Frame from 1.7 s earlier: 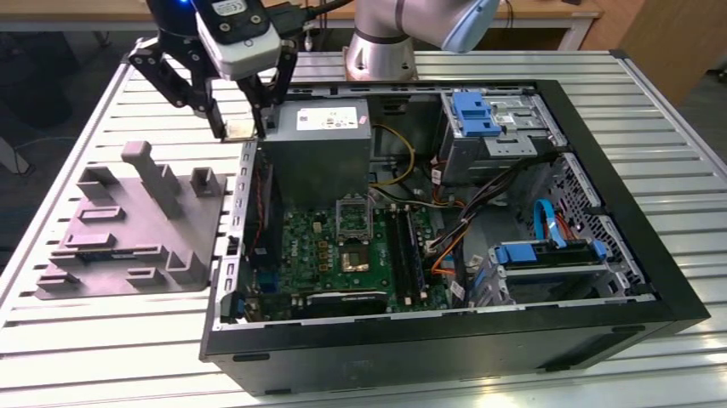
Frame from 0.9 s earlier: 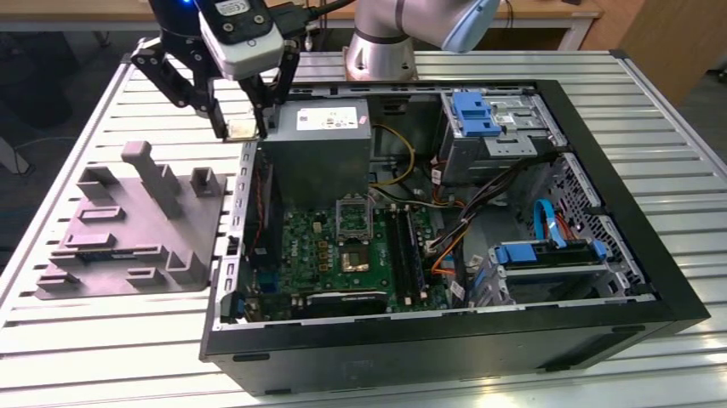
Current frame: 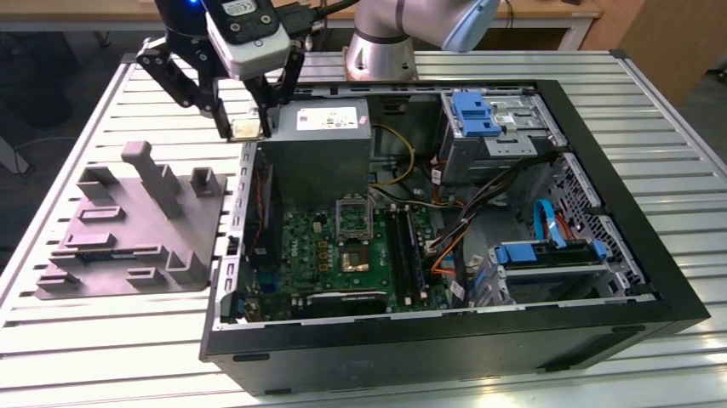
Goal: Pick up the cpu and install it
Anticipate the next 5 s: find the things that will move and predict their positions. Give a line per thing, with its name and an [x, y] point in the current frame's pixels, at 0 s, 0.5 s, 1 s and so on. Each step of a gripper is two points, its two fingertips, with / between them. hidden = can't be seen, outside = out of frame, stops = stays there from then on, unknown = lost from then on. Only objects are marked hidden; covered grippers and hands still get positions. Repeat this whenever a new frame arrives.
square silver CPU chip: [247, 129] [250, 129] [253, 129] [256, 128] [259, 128] [262, 128] [265, 128] [268, 128] [271, 128] [274, 128] [278, 128]
gripper: [268, 137]/[232, 139] [272, 137]/[236, 139] [275, 137]/[239, 139] [278, 137]/[242, 138] [280, 137]/[244, 138] [283, 136]/[247, 138] [285, 136]/[249, 138] [288, 136]/[253, 138] [292, 136]/[256, 138] [295, 136]/[259, 138] [298, 136]/[262, 137]

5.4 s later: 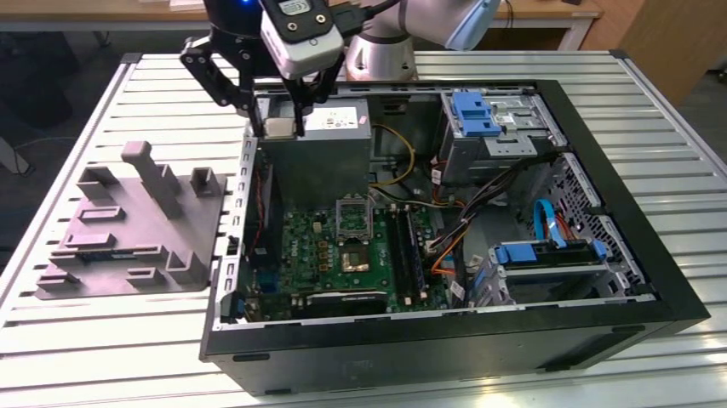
square silver CPU chip: [279, 128] [284, 128] [288, 128] [292, 127] [296, 127] [301, 127] [309, 127] [317, 127] [326, 126] [334, 126] [342, 126]
gripper: [300, 136]/[265, 137] [304, 135]/[268, 137] [309, 135]/[273, 137] [312, 135]/[277, 137] [316, 135]/[281, 136] [321, 135]/[285, 136] [328, 134]/[292, 136] [336, 134]/[301, 136] [345, 133]/[310, 135] [352, 133]/[317, 135] [361, 133]/[326, 134]

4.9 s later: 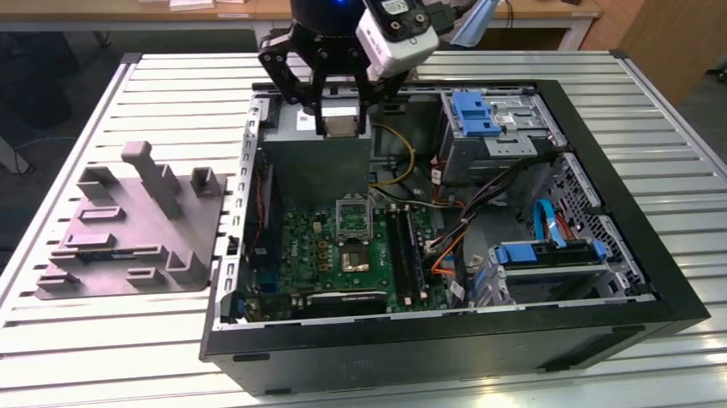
square silver CPU chip: [341, 126] [348, 126] [356, 125] [364, 125] [371, 125] [374, 125] [374, 125] [374, 128] [374, 133] [374, 136] [374, 139]
gripper: [359, 133]/[324, 134] [368, 132]/[333, 134] [377, 132]/[342, 134] [387, 131]/[352, 133] [392, 131]/[357, 133] [393, 131]/[358, 133] [393, 131]/[359, 133] [393, 132]/[359, 134] [393, 137]/[359, 139] [393, 142]/[359, 143] [394, 148]/[359, 150]

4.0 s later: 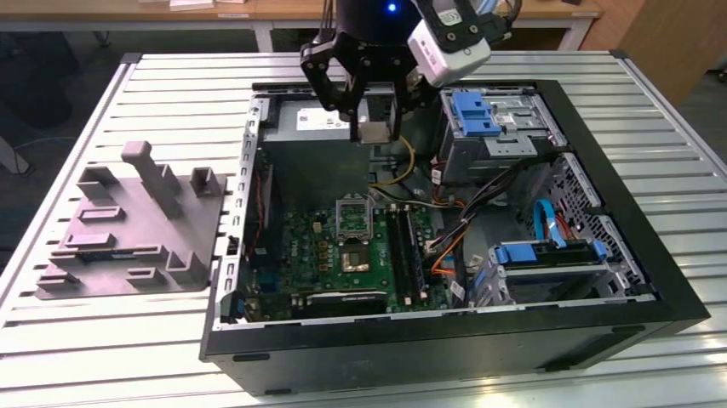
square silver CPU chip: [374, 133] [374, 136] [374, 139] [375, 142] [375, 146] [374, 147] [373, 148] [372, 150] [370, 153] [367, 156] [366, 159]
gripper: [393, 137]/[359, 139] [393, 142]/[359, 143] [394, 148]/[359, 150] [394, 152]/[359, 154] [394, 152]/[359, 154] [394, 152]/[359, 154] [394, 152]/[359, 154] [391, 156]/[357, 158] [388, 162]/[355, 163] stops

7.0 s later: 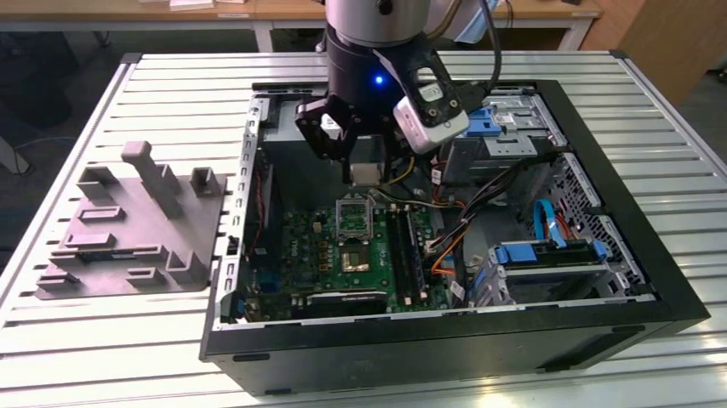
square silver CPU chip: [366, 173] [366, 176] [365, 180] [365, 183] [365, 186] [365, 189] [365, 193] [365, 198] [365, 202] [365, 205] [364, 208]
gripper: [384, 180]/[352, 182] [384, 182]/[352, 184] [384, 185]/[352, 186] [384, 187]/[352, 189] [384, 191]/[352, 193] [383, 195]/[352, 197] [383, 197]/[352, 199] [383, 200]/[352, 202] [383, 205]/[352, 207] [383, 210]/[352, 212] [383, 212]/[352, 214]

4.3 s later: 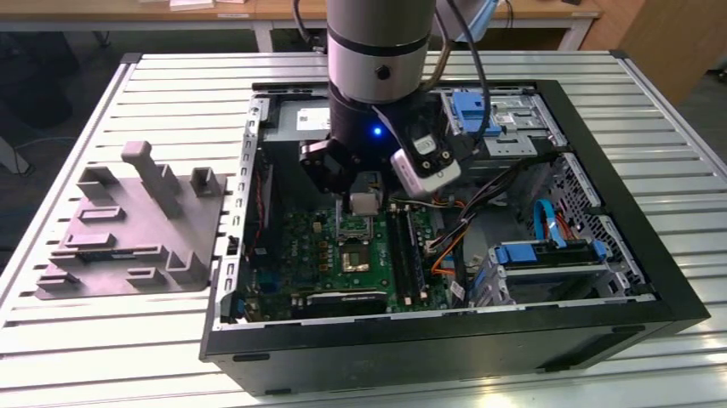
square silver CPU chip: [365, 204] [364, 207] [364, 209] [363, 212] [363, 217] [363, 221] [362, 226] [362, 229] [362, 231] stops
gripper: [383, 208]/[352, 210] [383, 212]/[352, 214] [383, 213]/[352, 215] [382, 217]/[352, 219] [382, 221]/[352, 223] [381, 225]/[352, 227] [381, 229]/[352, 231] [381, 233]/[352, 235] [381, 234]/[352, 236] stops

